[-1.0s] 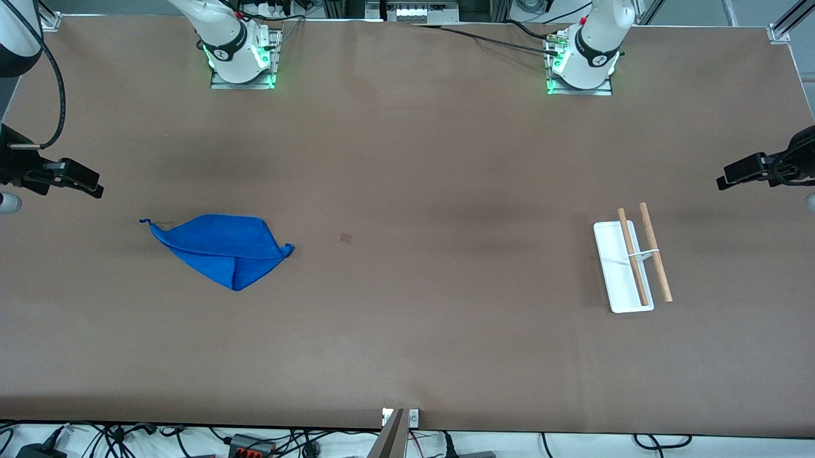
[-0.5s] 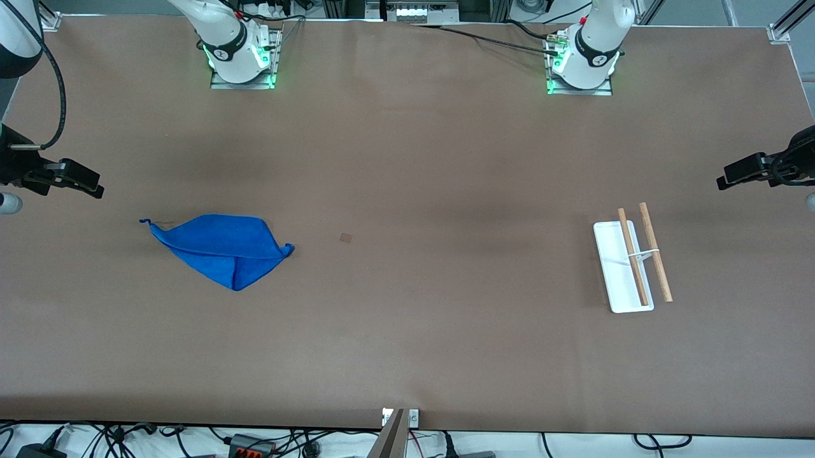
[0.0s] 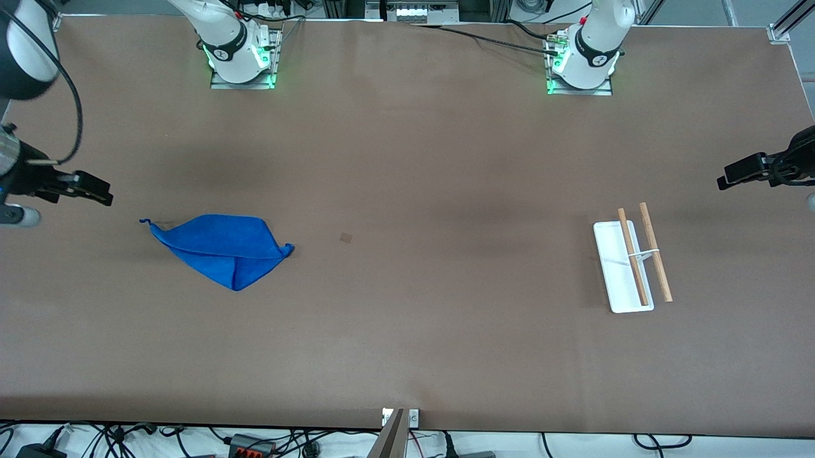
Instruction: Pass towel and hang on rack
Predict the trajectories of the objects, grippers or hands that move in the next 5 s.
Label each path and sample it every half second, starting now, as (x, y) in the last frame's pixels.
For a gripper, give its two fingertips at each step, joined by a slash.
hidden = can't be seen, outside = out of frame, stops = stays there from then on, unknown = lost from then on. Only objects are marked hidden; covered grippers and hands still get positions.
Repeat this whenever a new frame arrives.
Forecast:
blue towel: (225, 248) (225, 248) (225, 248) (225, 248) (225, 248) (225, 248) (238, 249) (259, 250) (280, 251) (436, 238) (486, 200)
robot's left gripper: (721, 185)/(767, 183) (721, 185)/(768, 182) (722, 185)/(769, 182) (722, 185)/(769, 182) (722, 185)/(769, 182) (722, 185)/(769, 182) (722, 185)/(769, 182) (722, 185)/(769, 182) (721, 186)/(767, 184) (699, 218)/(737, 215) (671, 235)/(706, 247)
robot's right gripper: (59, 199)/(108, 201) (98, 214)/(142, 215) (124, 231)/(160, 223) (132, 241)/(162, 227) (141, 230)/(162, 219) (149, 227)/(166, 219) (156, 224)/(157, 224) (167, 225)/(167, 224) (279, 213)/(280, 213) (418, 189)/(419, 188) (514, 157)/(514, 157)

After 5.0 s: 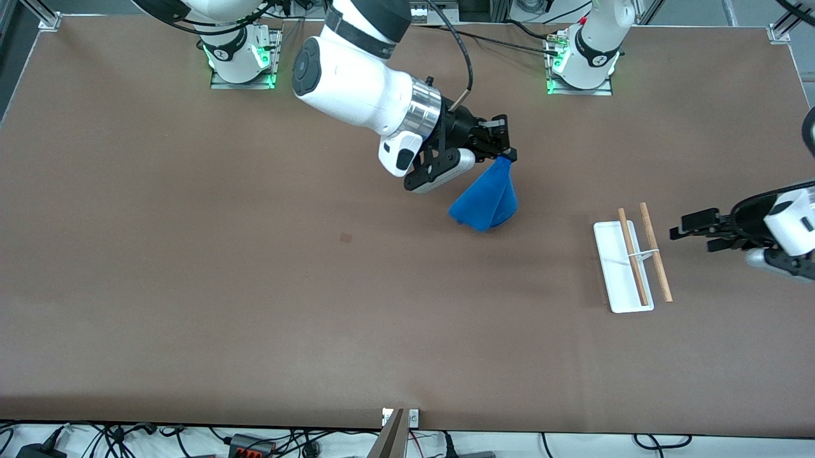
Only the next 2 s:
robot's left gripper: (671, 235)/(706, 247) (622, 234)/(653, 262) (553, 234)/(580, 267) (537, 230)/(555, 266) (532, 212)/(546, 250)

